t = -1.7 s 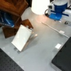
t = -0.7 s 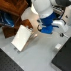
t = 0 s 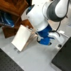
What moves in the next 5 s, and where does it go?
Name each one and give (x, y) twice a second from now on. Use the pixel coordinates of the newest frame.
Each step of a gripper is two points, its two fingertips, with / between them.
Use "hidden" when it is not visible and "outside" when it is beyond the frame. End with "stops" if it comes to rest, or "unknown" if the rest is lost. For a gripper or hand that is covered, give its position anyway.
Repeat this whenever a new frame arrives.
black jewelry box lid with white tab: (65, 57) (65, 57) (65, 57) (65, 57) (65, 57) (65, 57) (65, 57) (65, 57) (65, 57) (65, 56) (66, 56)
gripper: (52, 44)/(60, 47) (52, 45)/(60, 46) (52, 43)/(59, 44) (55, 44)/(61, 45) (56, 45)/(62, 45) (58, 47)/(64, 47) (59, 47)/(64, 47) (62, 47)/(63, 47) (62, 47)/(63, 47) (62, 47)/(63, 47) (65, 44)/(66, 44)

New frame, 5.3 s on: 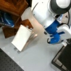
black jewelry box lid with white tab: (67, 56) (69, 59) hidden hidden hidden hidden hidden hidden hidden hidden hidden
gripper: (68, 44)/(69, 44) outside outside outside outside outside outside outside outside outside outside

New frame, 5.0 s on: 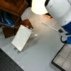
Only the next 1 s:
gripper: outside (63, 34)/outside (50, 28)/(62, 31)

